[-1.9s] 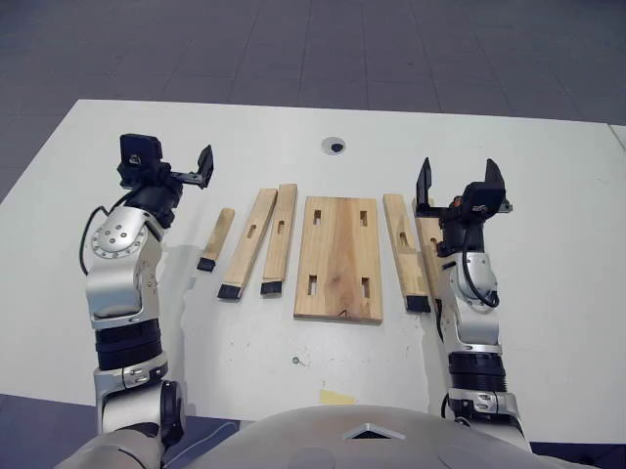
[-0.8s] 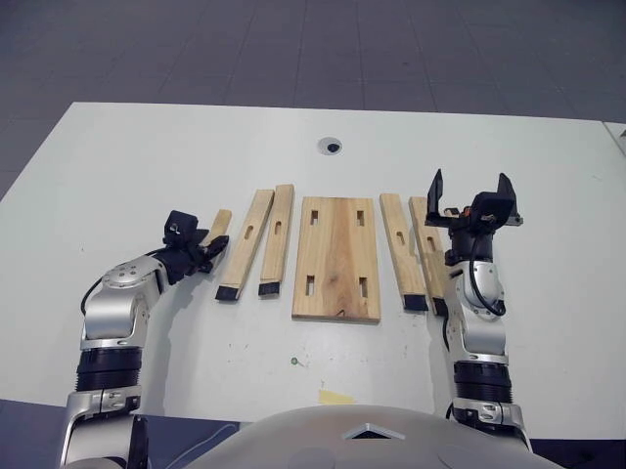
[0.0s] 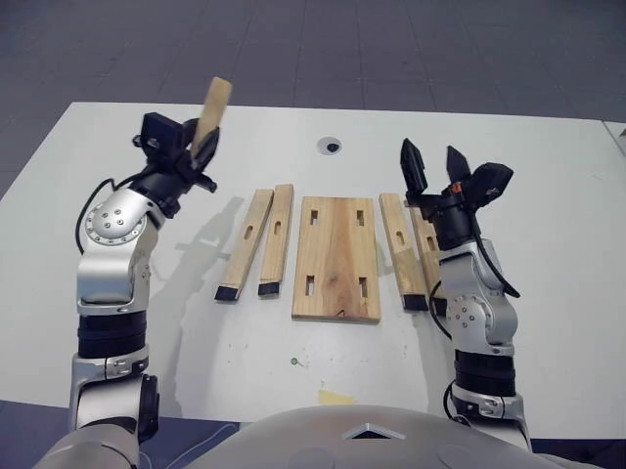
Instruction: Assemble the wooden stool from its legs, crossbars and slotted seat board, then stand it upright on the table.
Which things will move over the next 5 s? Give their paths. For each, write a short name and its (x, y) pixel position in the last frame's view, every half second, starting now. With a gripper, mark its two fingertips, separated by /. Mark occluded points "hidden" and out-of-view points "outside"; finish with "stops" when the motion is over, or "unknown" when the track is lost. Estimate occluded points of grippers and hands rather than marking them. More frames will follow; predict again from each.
short wooden crossbar: (208, 122) (349, 164) (348, 171) (347, 177) (433, 219) (439, 212) (436, 217) (429, 218) (426, 217) (423, 216) (420, 217)
left gripper: (197, 119)/(218, 127) (342, 154)/(358, 174) (342, 160)/(356, 180) (342, 166)/(354, 186) (248, 107)/(288, 128) (228, 105)/(288, 133) (236, 112)/(292, 143) (243, 123)/(296, 154) (245, 126)/(298, 158) (247, 128)/(300, 162) (250, 129)/(302, 164)
right gripper: (406, 139)/(449, 146) (363, 115)/(377, 133) (362, 125)/(374, 140) (361, 134)/(372, 146) (452, 187)/(455, 200) (457, 182)/(460, 194) (451, 186)/(457, 196) (444, 186)/(451, 195) (435, 186)/(442, 192) (425, 186)/(434, 188) (420, 187)/(429, 187)

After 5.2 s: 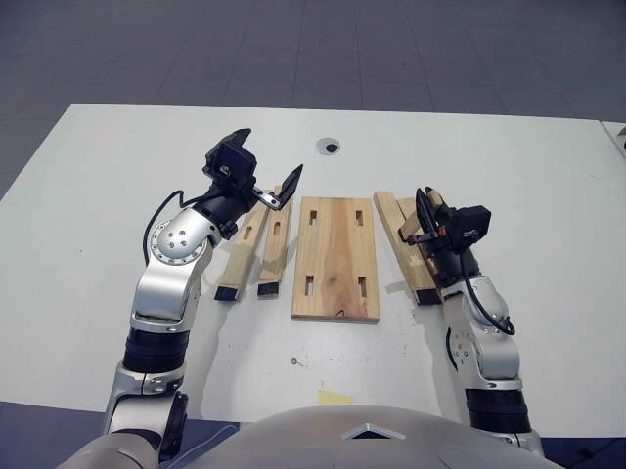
slotted wooden leg: (432, 256) (433, 255) (433, 255) (433, 255) (433, 255) (433, 255) (433, 255) (436, 255) (442, 254) (447, 253) (451, 252)
left gripper: (250, 129)/(302, 164) (250, 127)/(302, 162) (250, 128)/(302, 162) (254, 129)/(306, 164) (258, 132)/(309, 167) (259, 142)/(310, 176) (260, 151)/(310, 184) (261, 158)/(310, 190) (262, 160)/(311, 192) stops
right gripper: (419, 188)/(428, 187) (412, 145)/(446, 139) (404, 82)/(473, 69) (410, 65)/(484, 54) (412, 64)/(488, 53) (398, 123)/(462, 113) (384, 182)/(437, 174) (378, 225)/(424, 217) (384, 243)/(430, 234) (390, 261)/(436, 251) (396, 269)/(435, 260)

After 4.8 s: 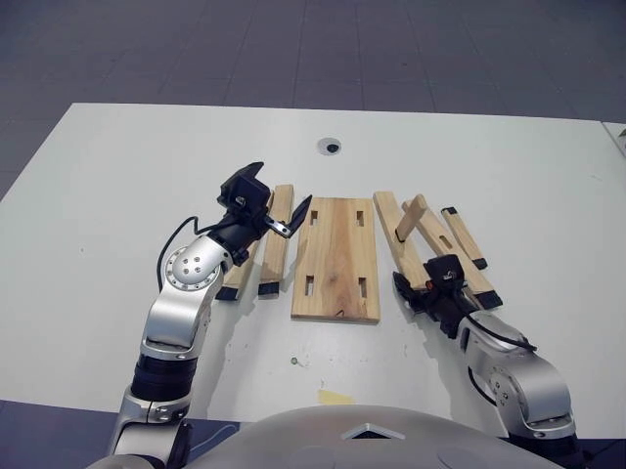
short wooden crossbar: (411, 218) (411, 213) (420, 149) (364, 156) (356, 149) (310, 95) (317, 107) (321, 142) (332, 181) (335, 203) (331, 205)
slotted wooden seat board: (336, 259) (335, 259) (335, 259) (335, 259) (335, 259) (335, 259) (335, 259) (365, 241) (365, 241) (365, 241) (355, 234)
slotted wooden leg: (403, 248) (399, 243) (392, 161) (315, 146) (306, 141) (259, 98) (265, 106) (270, 129) (283, 172) (289, 197) (284, 188)
left gripper: (263, 162)/(312, 194) (264, 163)/(313, 195) (285, 126)/(317, 112) (296, 92)/(318, 79) (278, 86)/(297, 73) (214, 44)/(232, 26) (225, 55)/(243, 39) (241, 78)/(258, 69) (252, 123)/(272, 116) (257, 150)/(277, 145) (258, 145)/(282, 141)
right gripper: (394, 272)/(440, 261) (398, 266)/(428, 259) (392, 204)/(422, 193) (338, 205)/(366, 184) (338, 212)/(365, 190) (334, 231)/(361, 204) (318, 228)/(343, 188) (357, 205)/(388, 182) (401, 176)/(454, 161) (425, 161)/(491, 150) (420, 164)/(485, 152)

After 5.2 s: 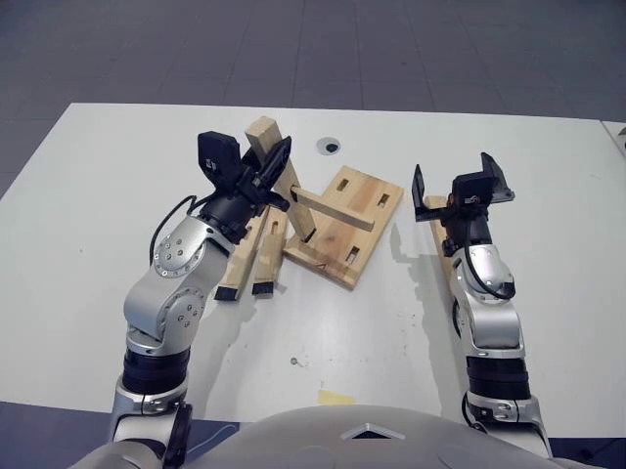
short wooden crossbar: (332, 209) (330, 223) stops
slotted wooden leg: (246, 243) (246, 243) (246, 243) (246, 243) (246, 243) (246, 243) (246, 243) (228, 167) (211, 91) (194, 15) (319, 39)
slotted wooden leg: (283, 180) (284, 192) stops
left gripper: (262, 140)/(291, 137) (263, 160)/(291, 156) (261, 164)/(297, 166) (205, 156)/(252, 165) (195, 225)/(242, 243) (209, 236)/(250, 259) (212, 232)/(251, 256) (195, 172)/(234, 194) (177, 112)/(216, 132) (159, 53)/(199, 69) (251, 67)/(279, 106)
right gripper: (418, 164)/(483, 152) (417, 162)/(482, 150) (415, 160)/(480, 148) (412, 168)/(476, 156) (412, 172)/(475, 162) (412, 175)/(474, 164) (412, 176)/(474, 165) (408, 146)/(467, 139) (403, 115)/(460, 114) (399, 85)/(453, 88) (422, 27)/(457, 0)

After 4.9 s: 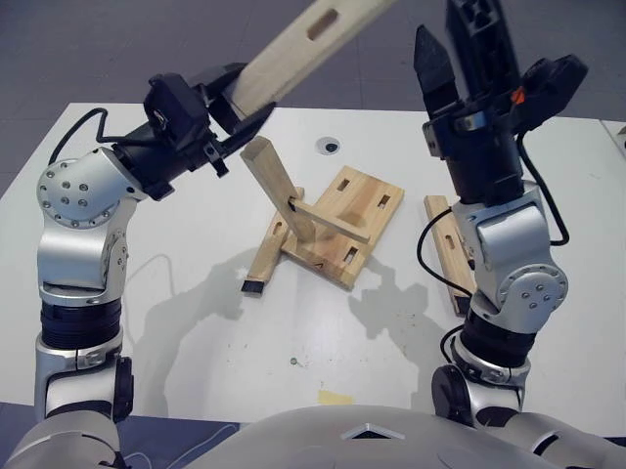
short wooden crossbar: (329, 221) (329, 221) (329, 221) (329, 221) (329, 221) (333, 223) (355, 232) (377, 241) (385, 242) (385, 221) (394, 207)
slotted wooden leg: (313, 35) (342, 55) (358, 68) (374, 66) (399, 62) (473, 26) (488, 44) (503, 62) (504, 75) (495, 98) (476, 143)
slotted wooden seat board: (345, 228) (345, 228) (345, 228) (345, 228) (345, 228) (346, 229) (351, 233) (356, 238) (357, 238) (352, 224) (357, 216)
slotted wooden leg: (280, 191) (280, 191) (280, 191) (280, 191) (280, 191) (284, 194) (303, 214) (322, 233) (330, 238) (333, 221) (348, 210)
left gripper: (246, 64)/(275, 104) (271, 76)/(293, 117) (285, 86)/(305, 128) (292, 91)/(311, 133) (295, 98)/(314, 140) outside outside (319, 177)/(332, 255) (331, 187)/(343, 252) (329, 180)/(348, 223) (343, 173)/(367, 206)
right gripper: (422, 25)/(458, 0) (424, 31)/(455, 0) (412, 39)/(430, 0) (427, 36)/(439, 0) (455, 35)/(460, 0) (539, 12)/(554, 1) (546, 25)/(562, 5) (553, 37)/(569, 8) (546, 50)/(559, 18) (526, 70)/(526, 46) (493, 108)/(480, 102)

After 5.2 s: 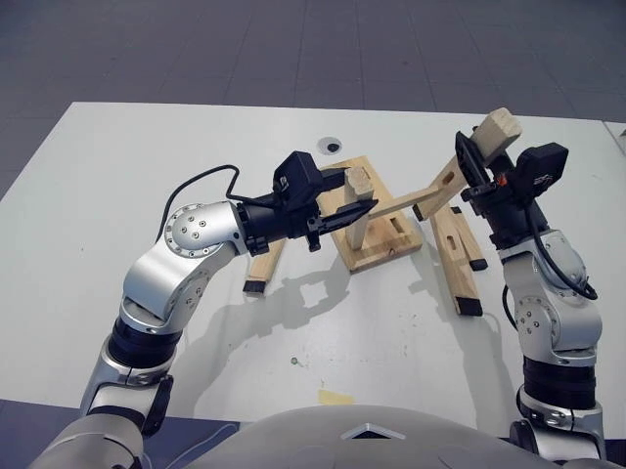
short wooden crossbar: (400, 203) (401, 203) (394, 203) (388, 202) (391, 200) (392, 193) (391, 186) (391, 189) (388, 188) (383, 186) (379, 185)
slotted wooden leg: (466, 166) (459, 173) (445, 176) (437, 174) (440, 171) (445, 160) (450, 150) (445, 161) (437, 163) (431, 162) (426, 161)
slotted wooden seat board: (361, 214) (361, 214) (357, 213) (353, 212) (356, 211) (353, 209) (348, 208) (348, 208) (346, 206) (344, 204) (342, 202)
slotted wooden leg: (357, 208) (358, 208) (351, 210) (345, 210) (347, 209) (347, 206) (345, 202) (345, 202) (344, 200) (339, 198) (335, 196)
left gripper: (353, 170)/(378, 201) (354, 170)/(379, 201) (344, 172)/(370, 204) (335, 174)/(362, 205) (338, 173)/(365, 204) (340, 169)/(365, 201) (340, 164)/(365, 196) (340, 163)/(365, 195) (339, 161)/(364, 192) (334, 160)/(359, 190) (329, 159)/(354, 189)
right gripper: (477, 128)/(459, 132) (472, 136)/(451, 140) (455, 141)/(434, 146) (442, 138)/(423, 145) (443, 136)/(424, 142) (451, 122)/(432, 128) (462, 107)/(444, 111) (460, 120)/(443, 121) (452, 127)/(436, 127) (444, 127)/(427, 128) (437, 127)/(421, 130)

